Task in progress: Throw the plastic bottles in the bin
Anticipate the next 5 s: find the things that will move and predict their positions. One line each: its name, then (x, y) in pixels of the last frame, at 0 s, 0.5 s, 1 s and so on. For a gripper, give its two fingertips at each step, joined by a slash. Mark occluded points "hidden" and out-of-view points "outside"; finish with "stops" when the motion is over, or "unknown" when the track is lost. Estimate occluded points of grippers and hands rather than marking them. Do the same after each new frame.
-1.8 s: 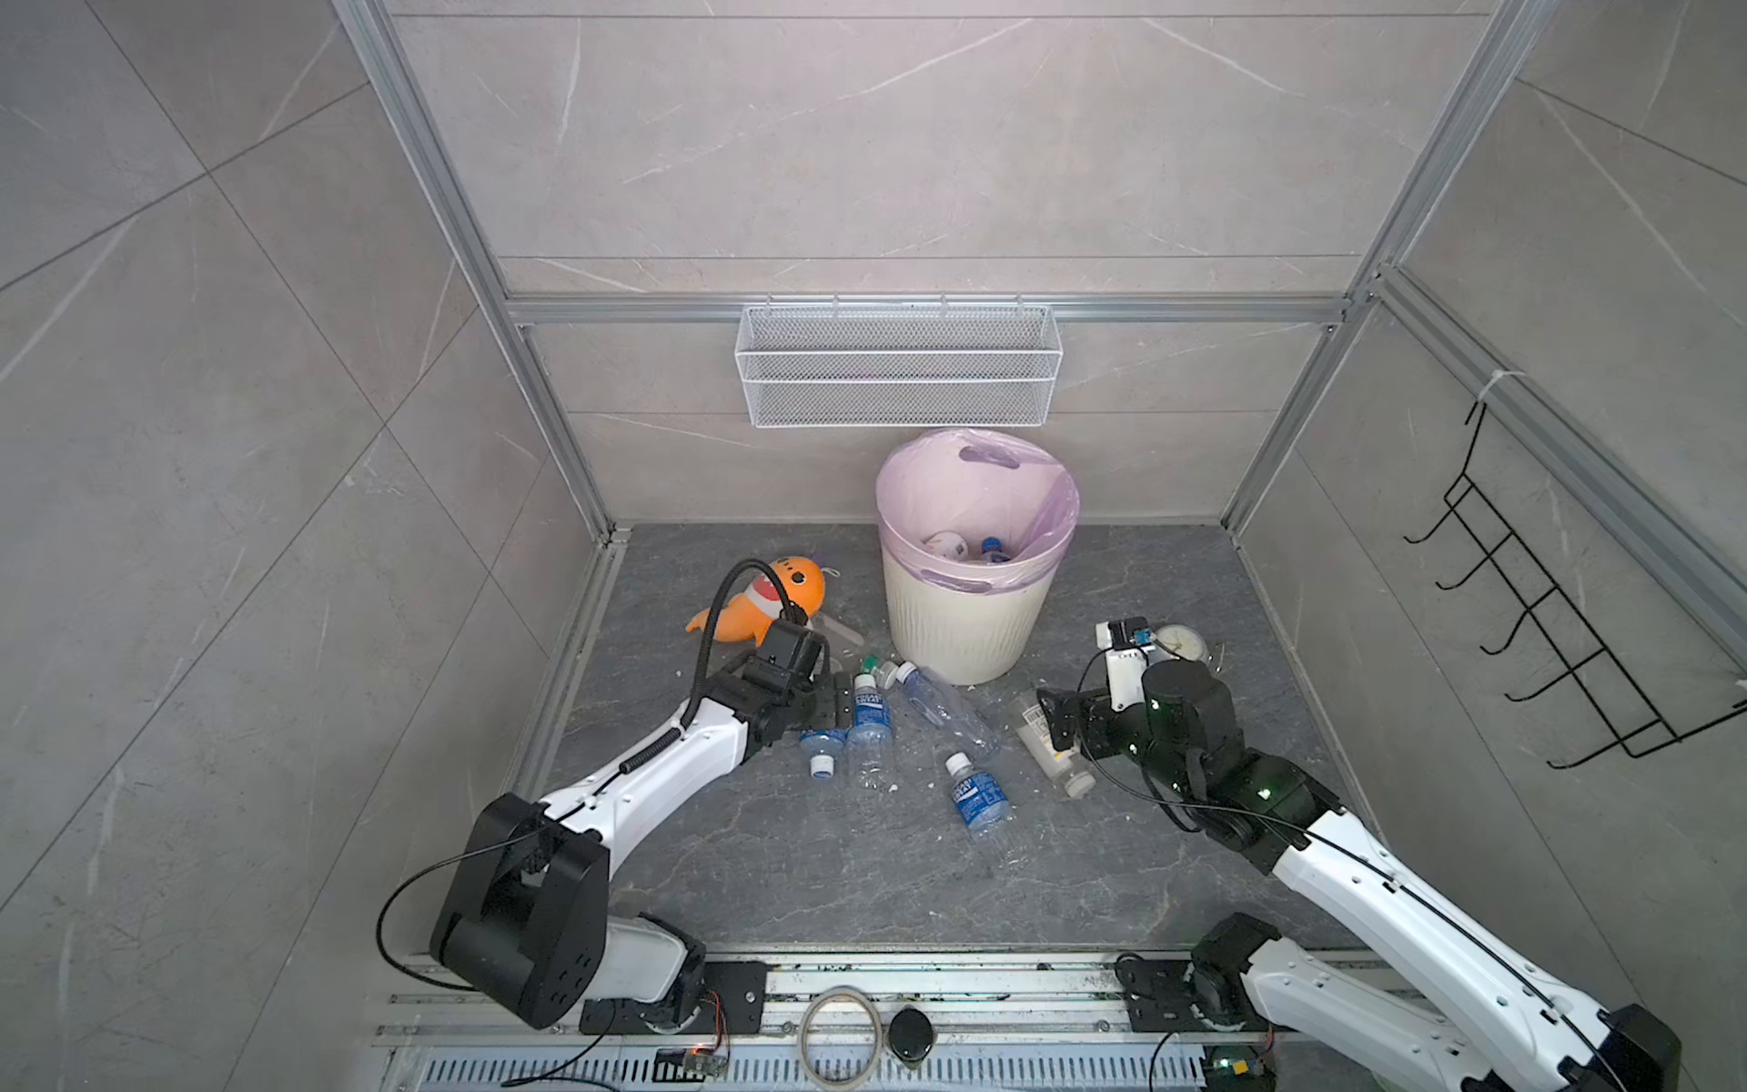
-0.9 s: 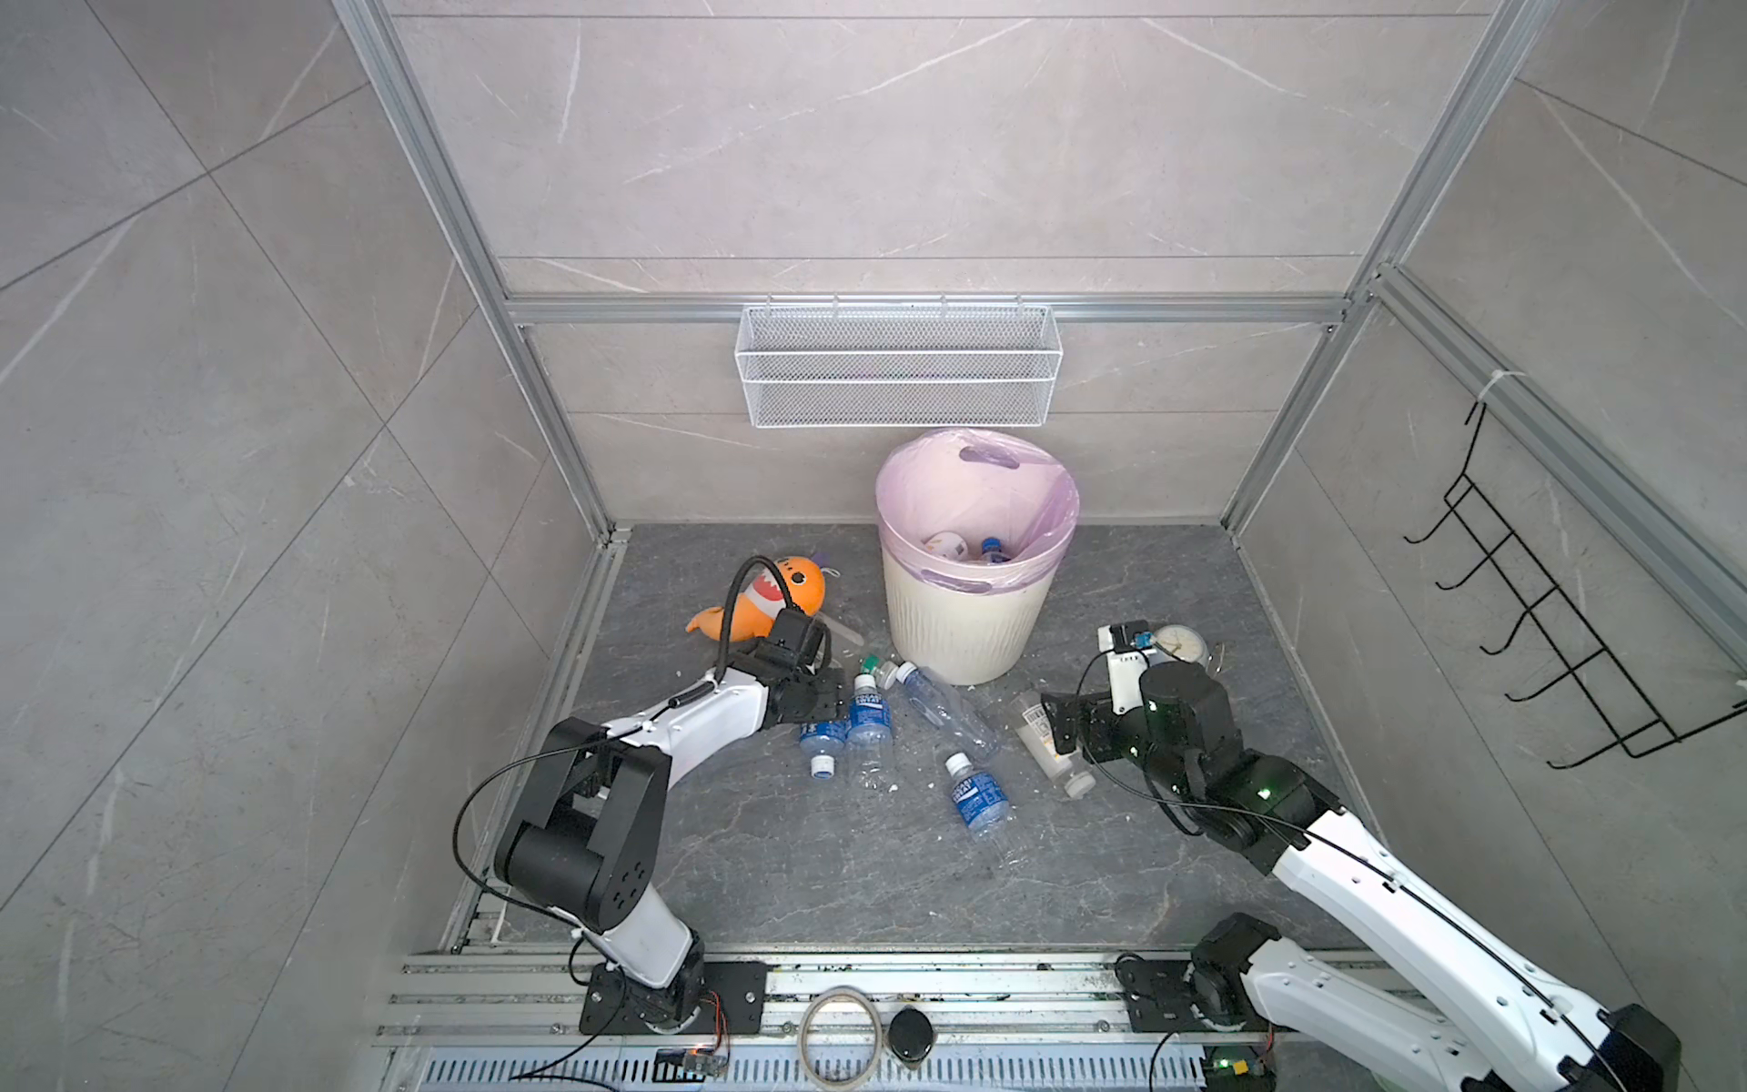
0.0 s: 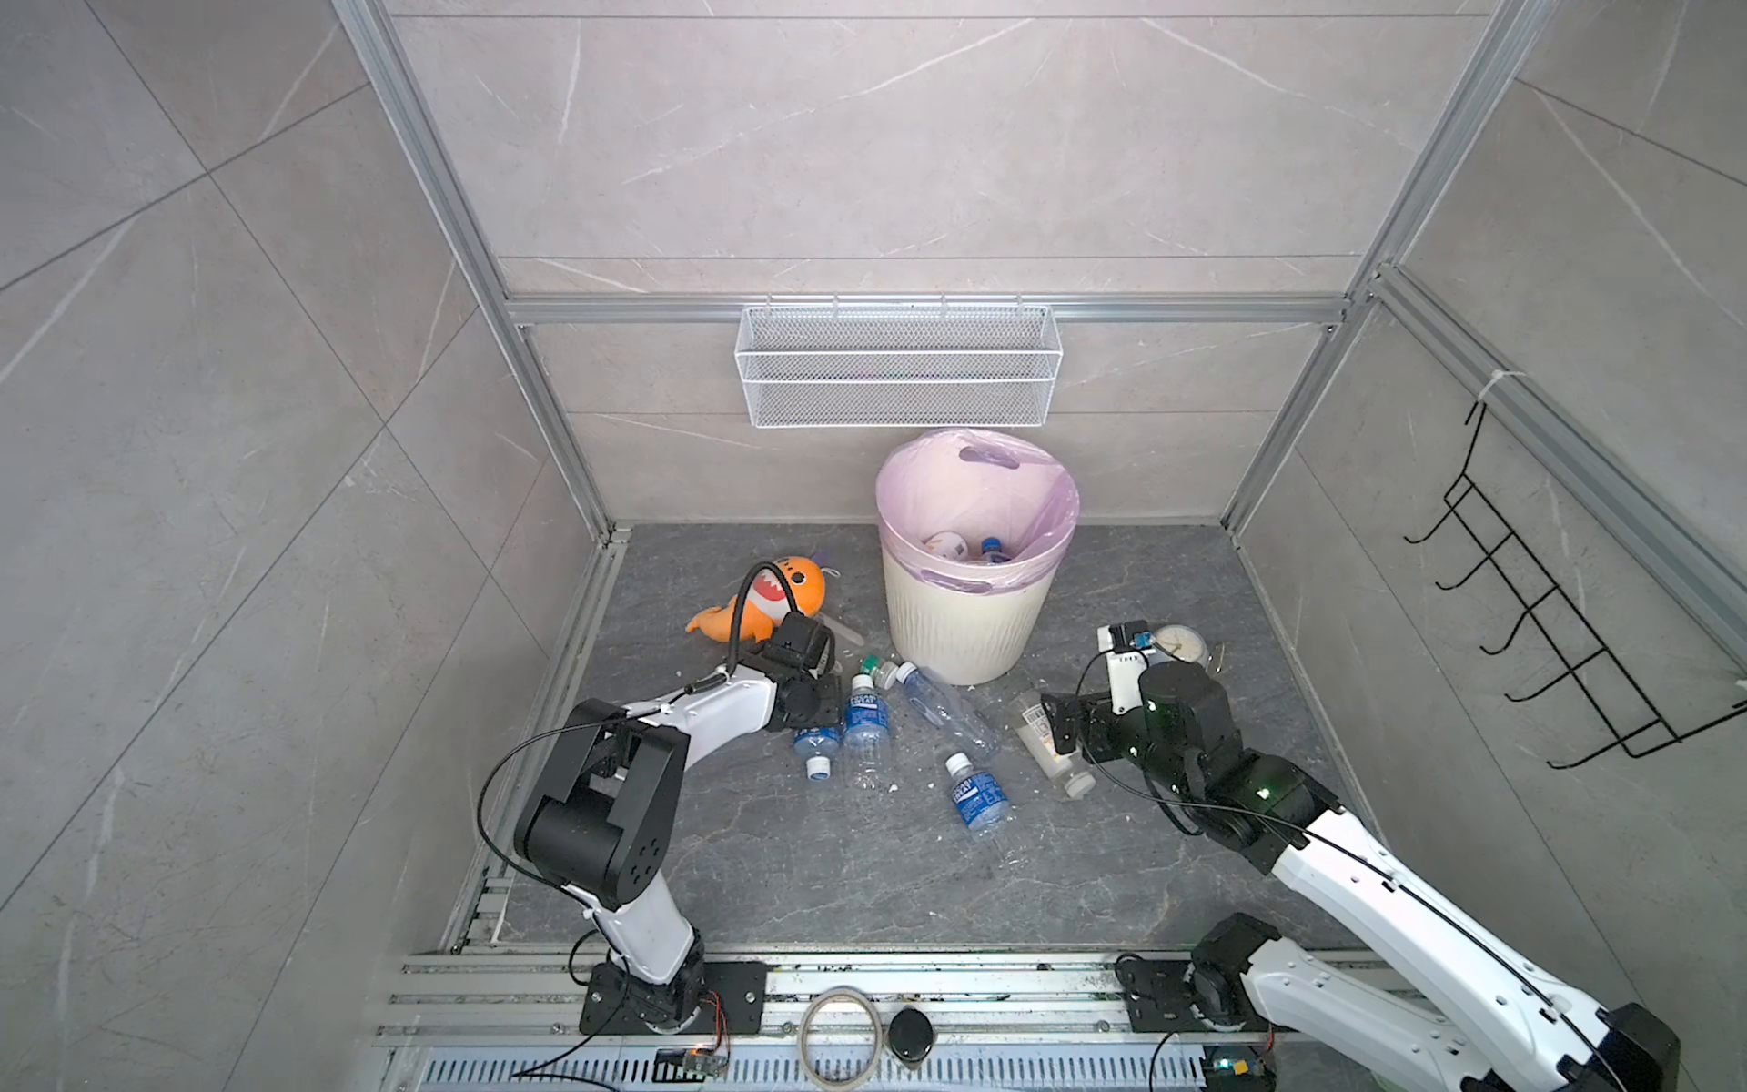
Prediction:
blue-label plastic bottle: (819, 726) (818, 735) (817, 744) (820, 740) (837, 684) (855, 628) (914, 530) (972, 505) (974, 534) stops
left gripper: (841, 718)/(800, 721) (839, 732)/(798, 735) (837, 745)/(796, 750) (838, 747)/(797, 752) (853, 700)/(813, 703) (867, 653)/(829, 654) (943, 509)/(901, 512) (985, 441)/(946, 440) (944, 508)/(909, 506) (904, 592)/(868, 598) (884, 672)/(852, 666)
right gripper: (1040, 699)/(1073, 702) (1039, 700)/(1072, 703) (1038, 701)/(1071, 704) (1037, 702)/(1070, 704) (1036, 702)/(1069, 704) (1035, 702)/(1068, 704) (1035, 700)/(1067, 703) (1036, 697)/(1069, 700) (1032, 706)/(1065, 707) (1021, 723)/(1054, 721) (1013, 729)/(1051, 721)

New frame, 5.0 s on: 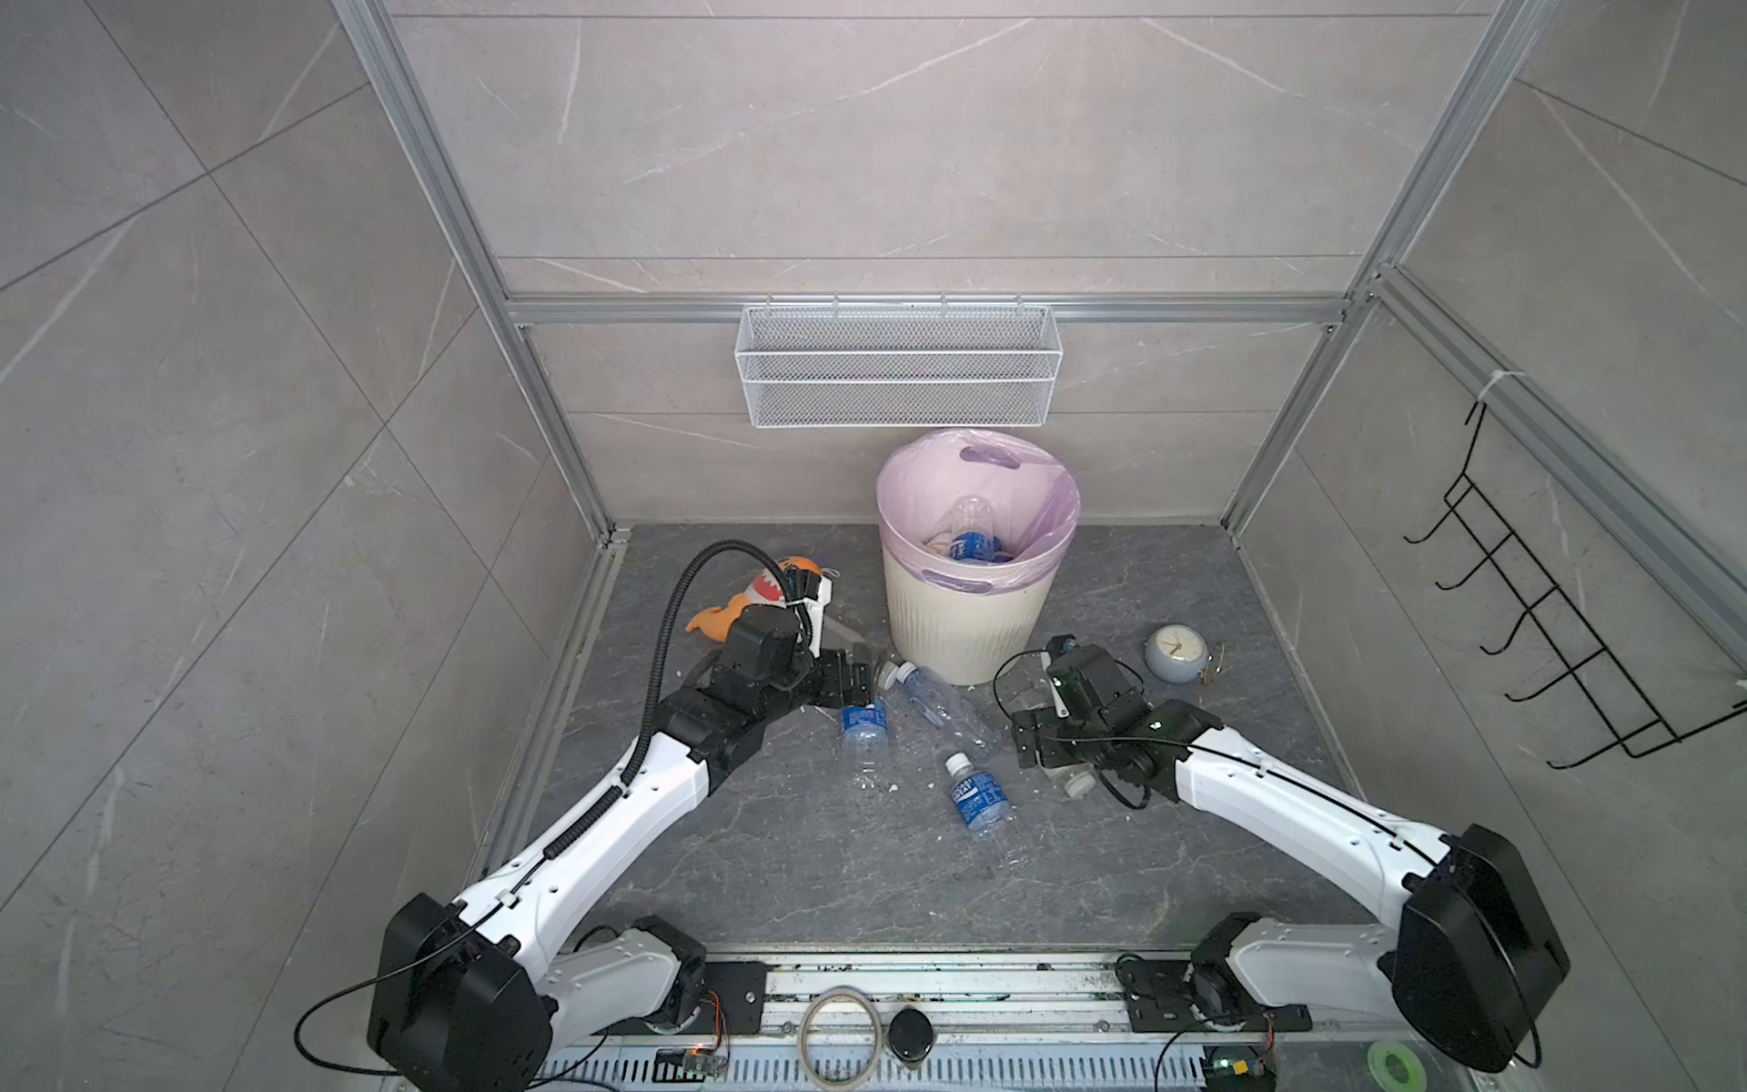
white-label plastic bottle: (1051, 748) (1051, 748) (1051, 748) (1051, 748) (1053, 752) (1055, 756) (1058, 756) (1065, 741) (1059, 676) (1032, 536) (1017, 495)
left gripper: (884, 672)/(852, 666) (871, 704)/(838, 693) (868, 718)/(833, 707) (868, 729)/(833, 718) (868, 732)/(833, 722) (868, 737)/(833, 726) stops
right gripper: (1013, 729)/(1051, 721) (1007, 723)/(1051, 715) (1007, 726)/(1054, 715) (1007, 732)/(1056, 721) (1017, 736)/(1063, 727) (1025, 741)/(1070, 734) (1033, 744)/(1077, 739) (1039, 740)/(1085, 736) (1029, 662)/(1076, 660) (996, 474)/(1045, 475) (995, 471)/(1040, 473)

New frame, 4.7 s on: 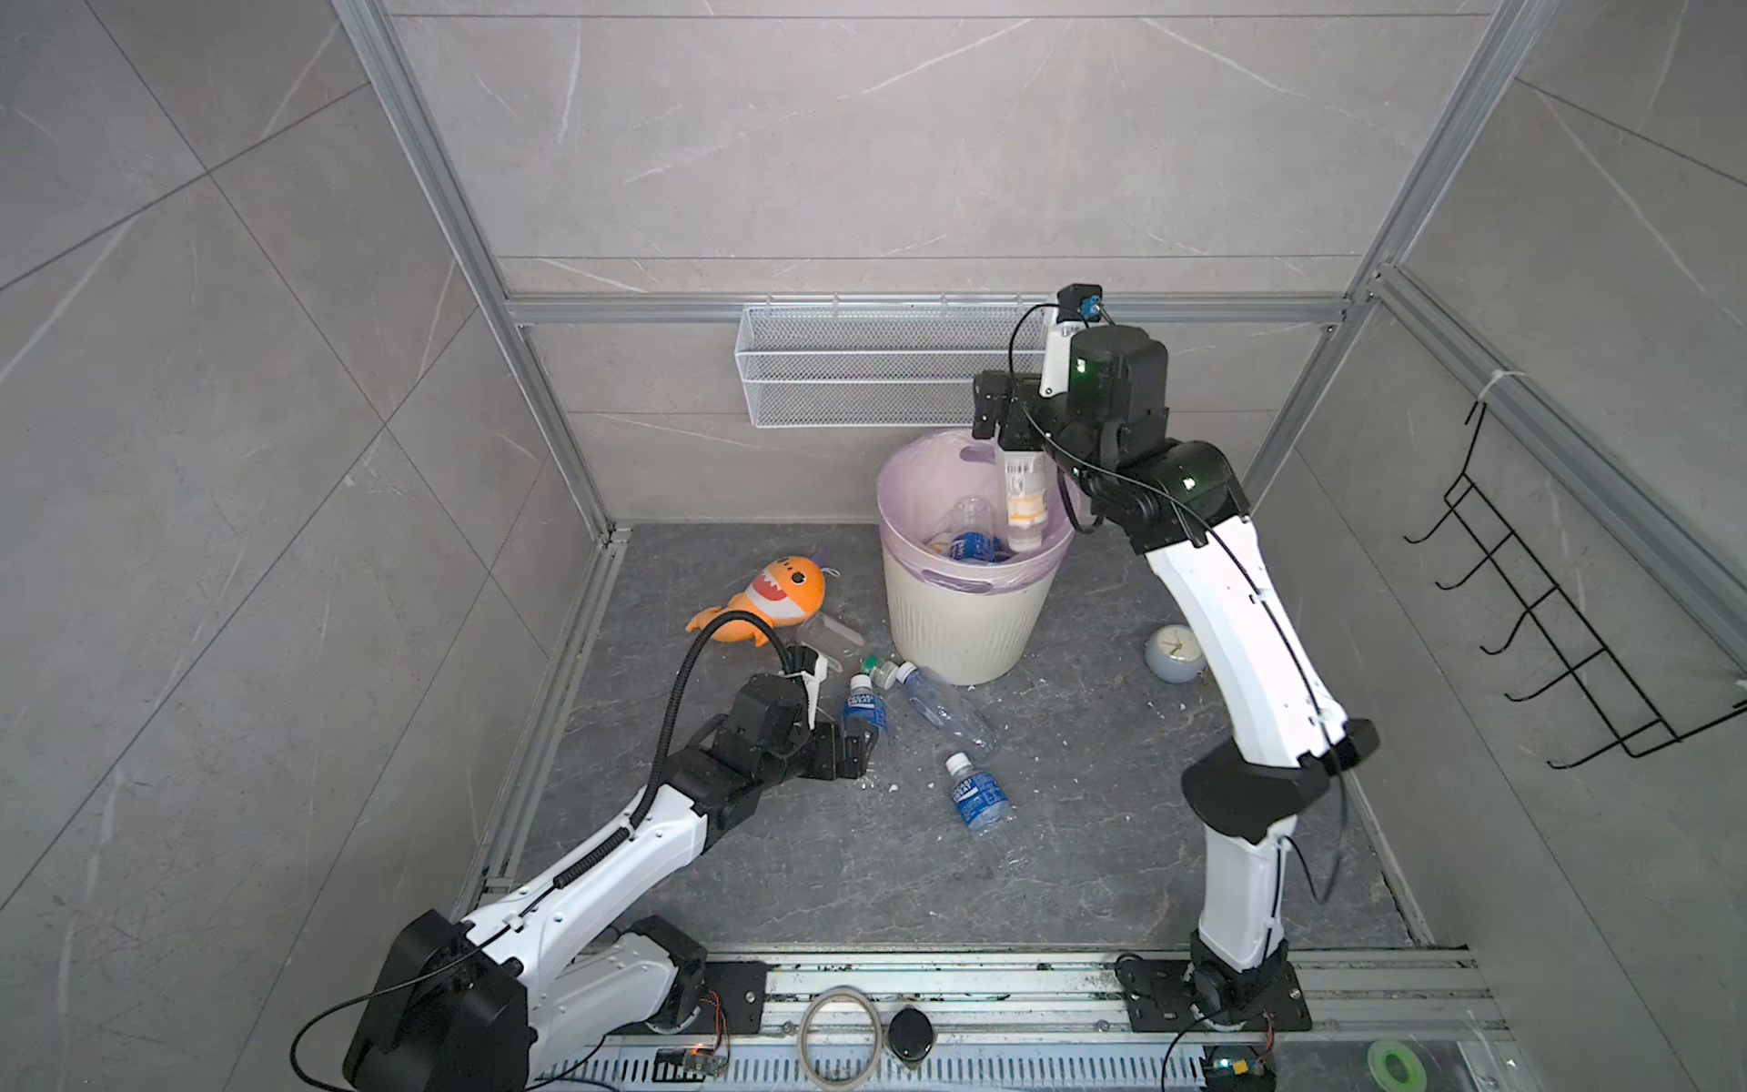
white-label plastic bottle: (1021, 480) (1015, 504) (1009, 528) stops
blue-label plastic bottle: (865, 732) (865, 732) (865, 732) (865, 732) (865, 732) (865, 732) (863, 732) (852, 735) (838, 737) (832, 726) (852, 672)
left gripper: (871, 745)/(835, 734) (877, 747)/(840, 739) (883, 748)/(845, 744) (891, 746)/(849, 745) (894, 745)/(850, 746) (891, 745)/(847, 747) (886, 749)/(843, 751) (870, 758)/(830, 761) (853, 768)/(813, 769) (845, 769)/(803, 769) (866, 719)/(822, 719)
right gripper: (983, 399)/(1032, 401) (1003, 519)/(1045, 520) (1022, 639)/(1059, 640) (1026, 707)/(1062, 706) (1025, 741)/(1061, 738) stops

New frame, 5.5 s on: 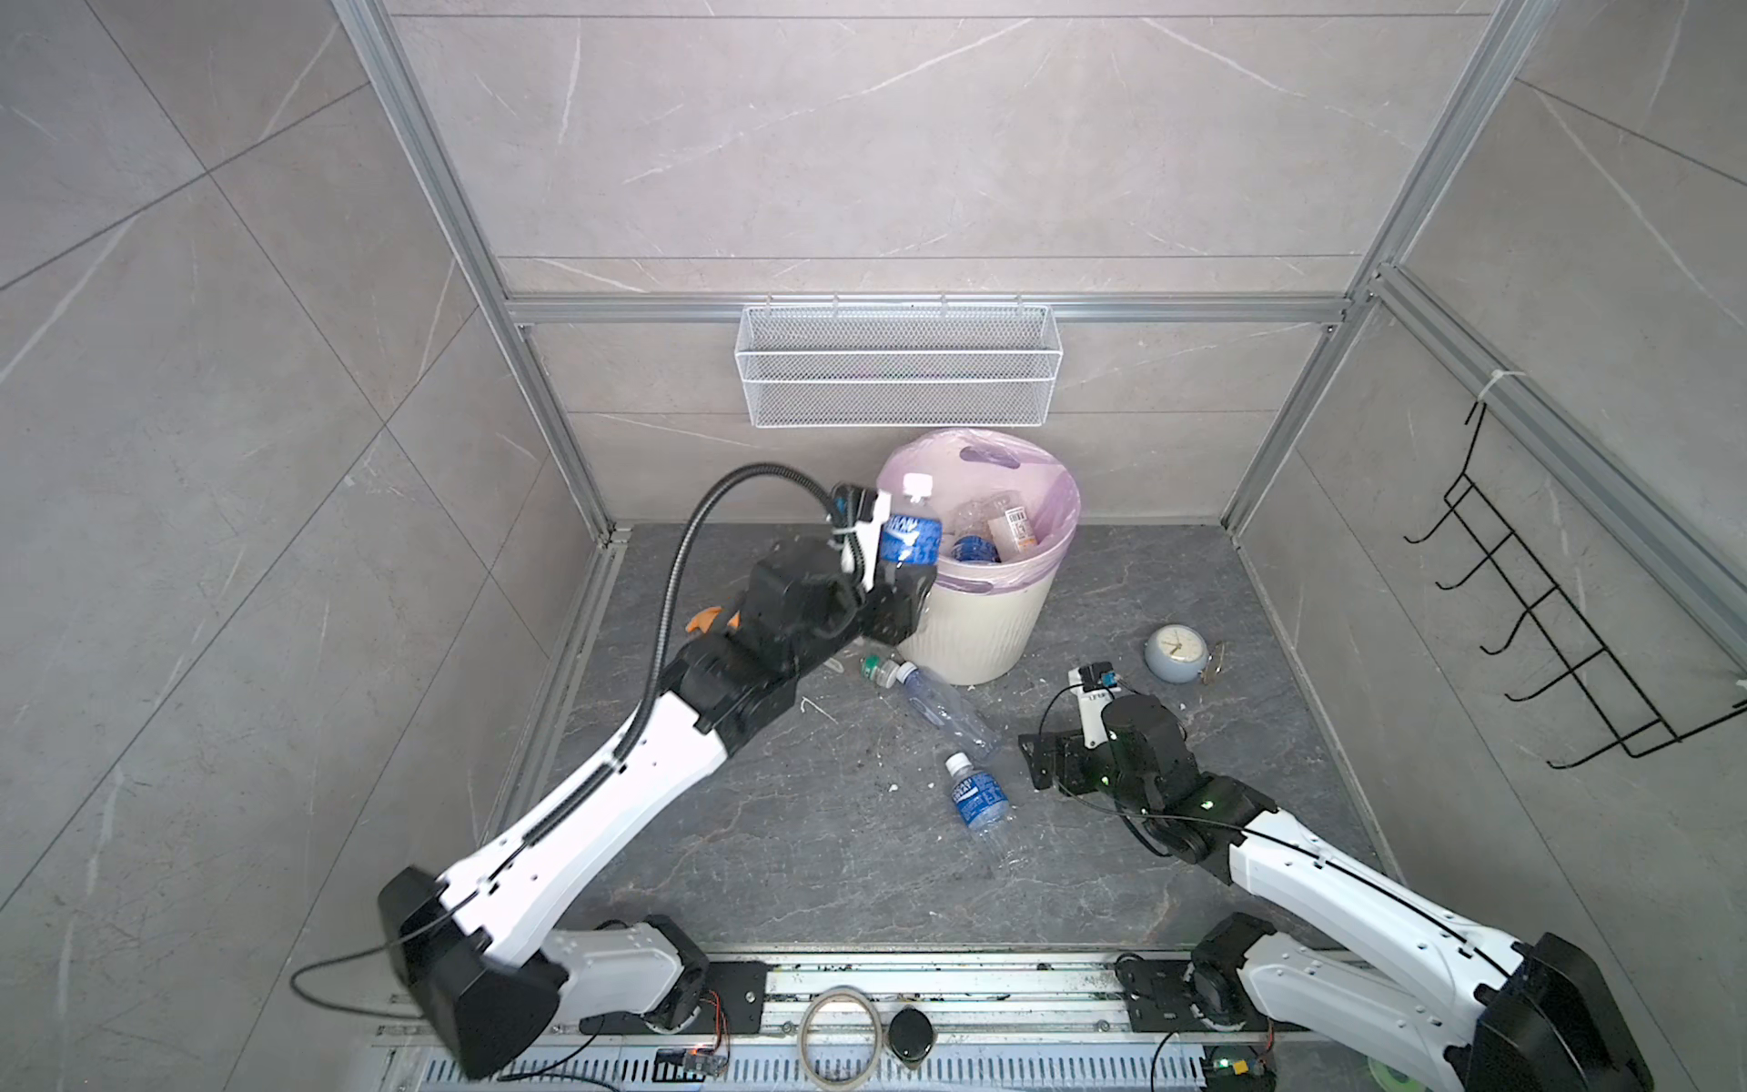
blue-label plastic bottle: (906, 557) (970, 506) (966, 534) stops
blue-label plastic bottle: (983, 808) (983, 808) (983, 808) (983, 808) (983, 808) (983, 808) (982, 808) (976, 808) (985, 788) (1013, 763) (1041, 738)
left gripper: (923, 606)/(876, 606) (982, 494)/(936, 496) (952, 519)/(912, 518) (925, 580)/(887, 582) (908, 633)/(871, 635) (896, 668)/(862, 664) (887, 697)/(854, 688) stops
right gripper: (1021, 745)/(1056, 743) (1021, 745)/(1056, 743) (1006, 755)/(1043, 751) (980, 785)/(1018, 776) (968, 808)/(1007, 795) (965, 822)/(1007, 805) (964, 833)/(1007, 814) (964, 833)/(1005, 816) (977, 817)/(1018, 801) (998, 793)/(1044, 777) (1021, 760)/(1071, 748)

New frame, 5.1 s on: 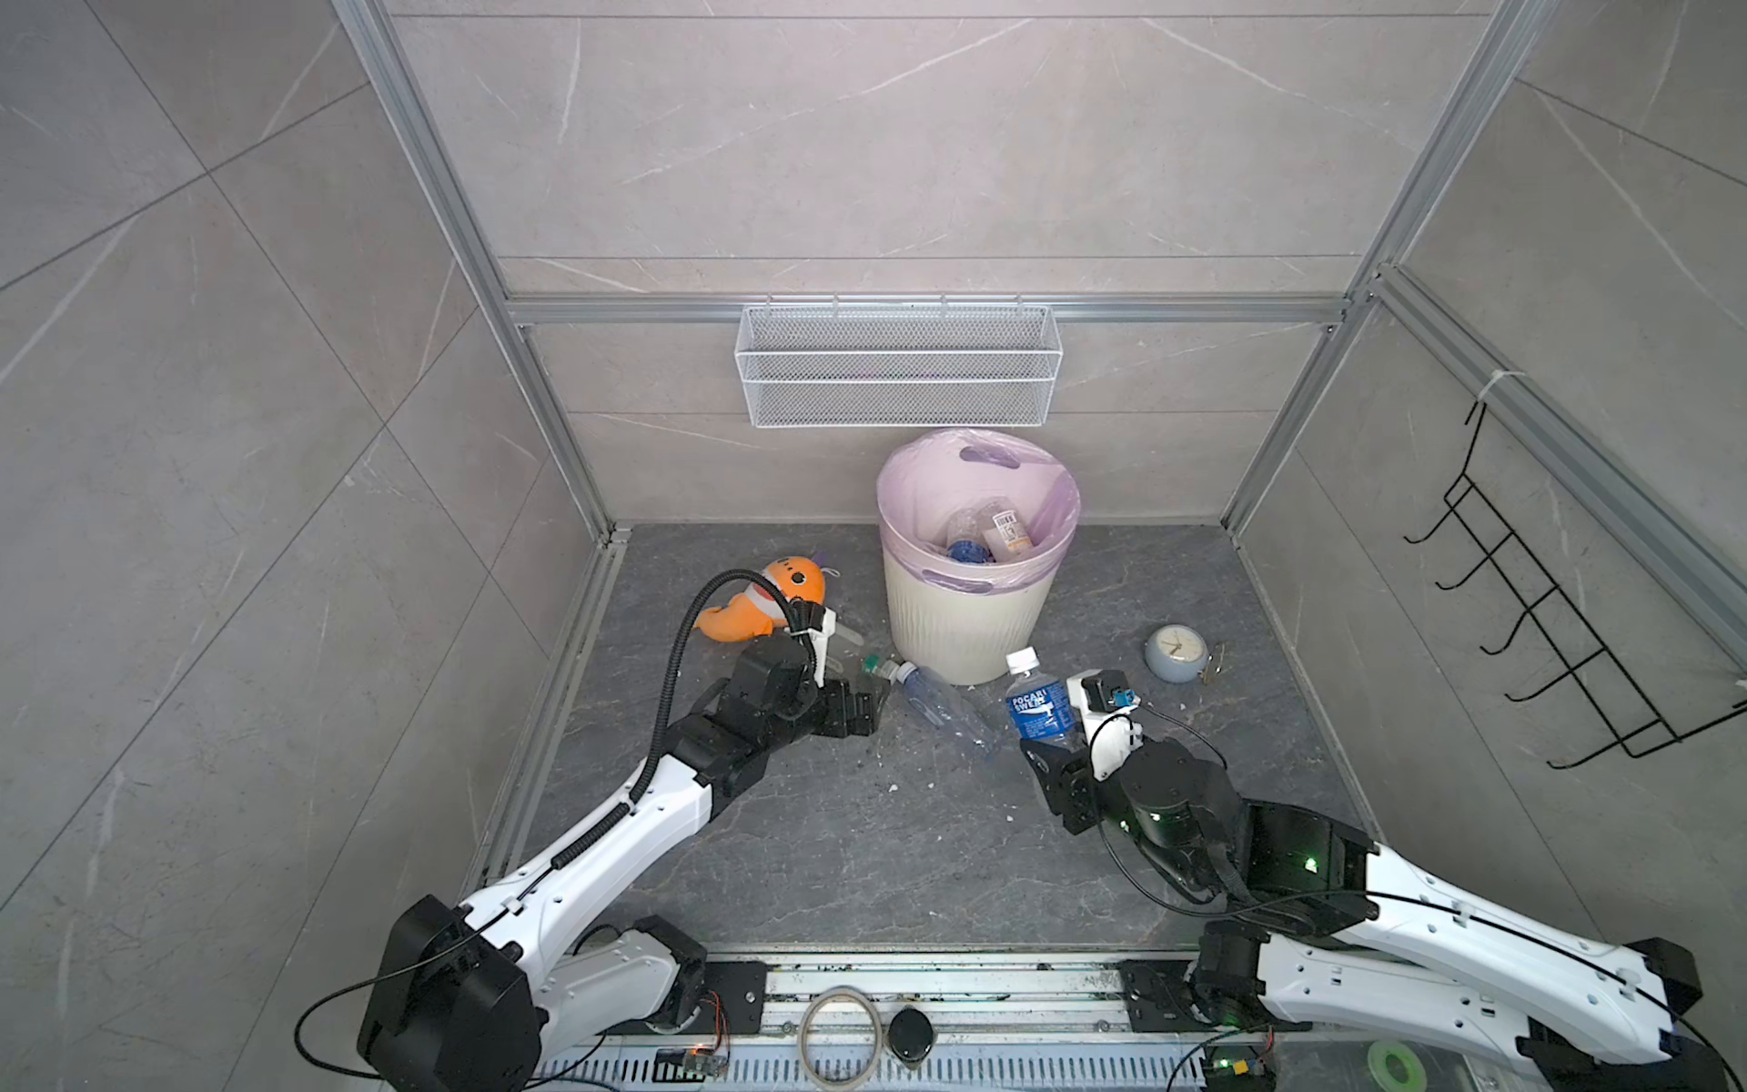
blue-label plastic bottle: (1048, 732) (1046, 680) (1015, 532) (979, 509) (965, 533) stops
left gripper: (879, 704)/(846, 696) (877, 713)/(844, 704) (874, 723)/(842, 714) (875, 726)/(843, 718) (882, 712)/(849, 702) (888, 686)/(855, 675) (883, 668)/(850, 657) (871, 662)/(838, 651) (862, 664)/(829, 653) (859, 676)/(827, 666) (858, 684)/(825, 675)
right gripper: (1026, 751)/(1078, 740) (1020, 698)/(1076, 691) (984, 514)/(1036, 507) (984, 451)/(1026, 447) (1017, 505)/(1055, 504) (1033, 580)/(1071, 580) (1005, 659)/(1044, 653) (971, 702)/(1008, 690) (946, 724)/(982, 706) (931, 731)/(970, 709) (922, 728)/(962, 704)

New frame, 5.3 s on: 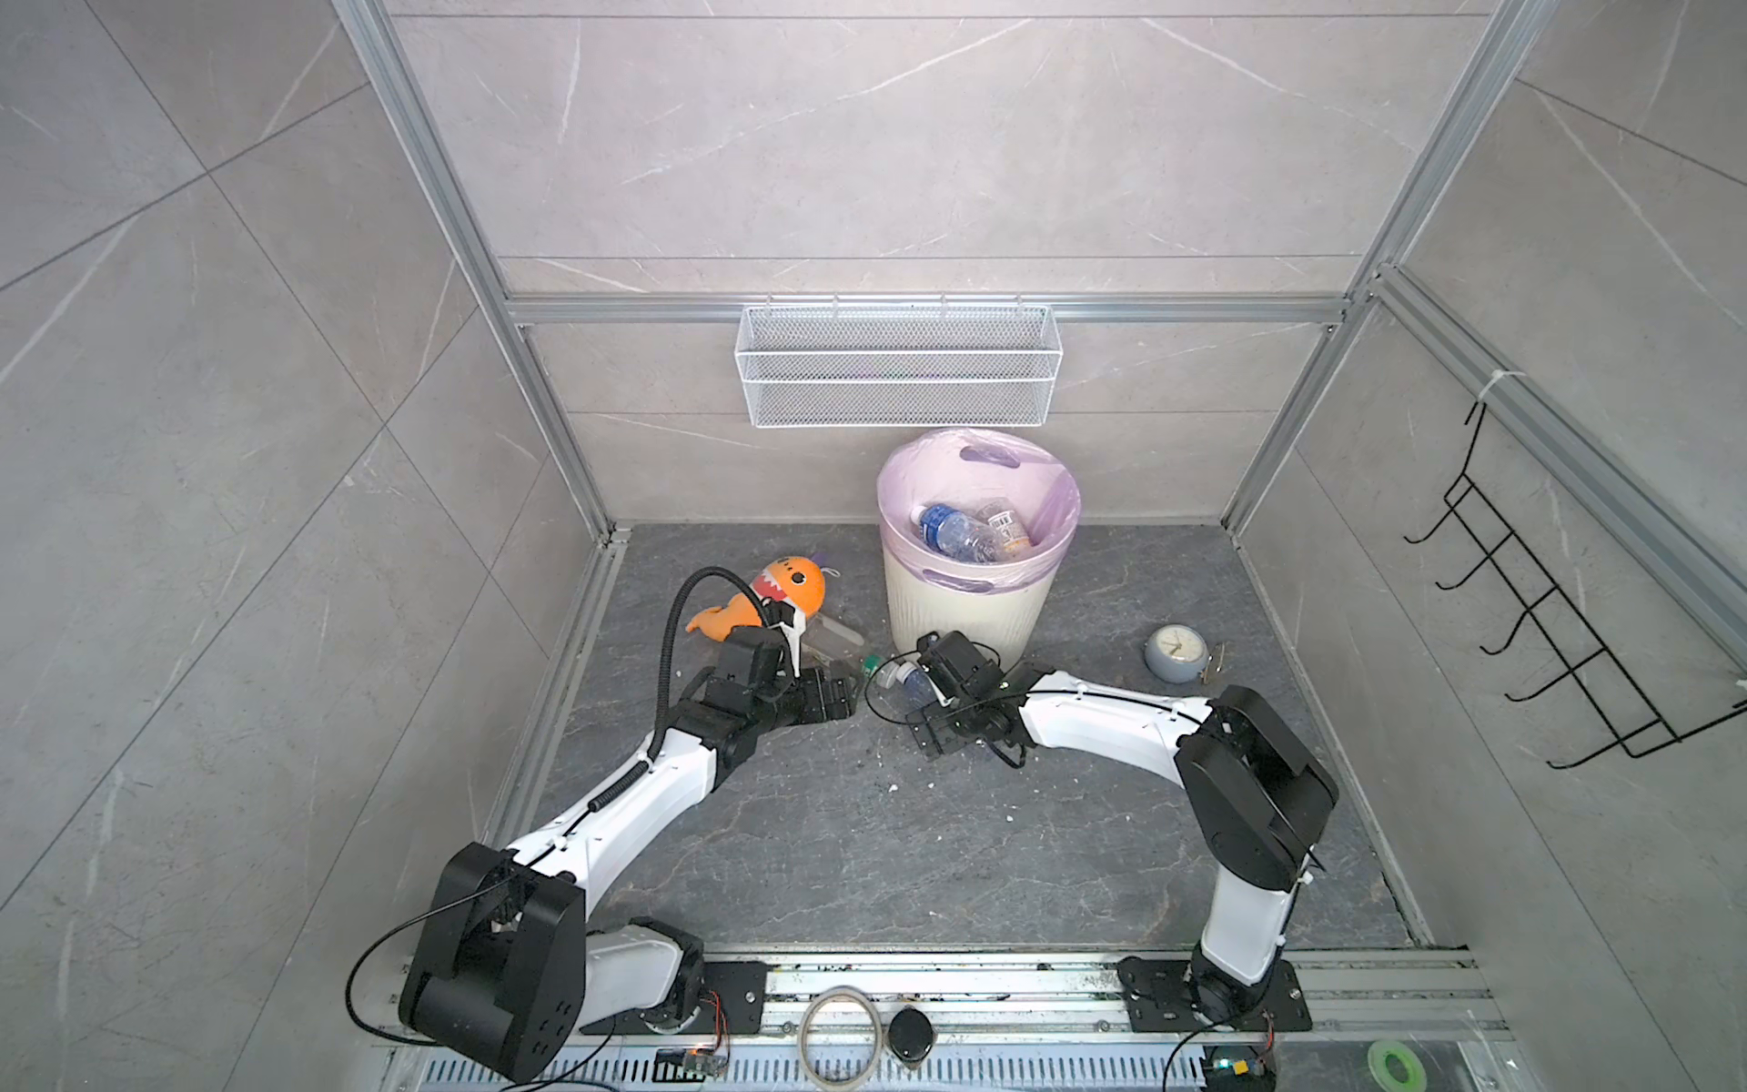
clear unlabelled plastic bottle: (947, 710) (944, 713) (934, 721) (934, 721) (964, 729) (1007, 743) (1042, 734) (1048, 655) (1022, 521) (993, 466) (991, 516)
left gripper: (857, 688)/(824, 680) (857, 689)/(824, 680) (857, 691)/(824, 682) (857, 691)/(824, 682) (857, 693)/(824, 685) (859, 705)/(827, 694) (880, 726)/(847, 716) (889, 733)/(856, 724) (886, 735)/(853, 727) (882, 733)/(849, 725) (882, 718)/(849, 710)
right gripper: (917, 726)/(958, 702) (916, 726)/(956, 703) (912, 726)/(950, 707) (914, 726)/(950, 707) (950, 743)/(985, 726) (993, 765)/(1033, 751) (1021, 757)/(1068, 749) (1022, 672)/(1074, 670) (993, 532)/(1047, 532) (971, 464)/(1018, 462) (1021, 494)/(1062, 497)

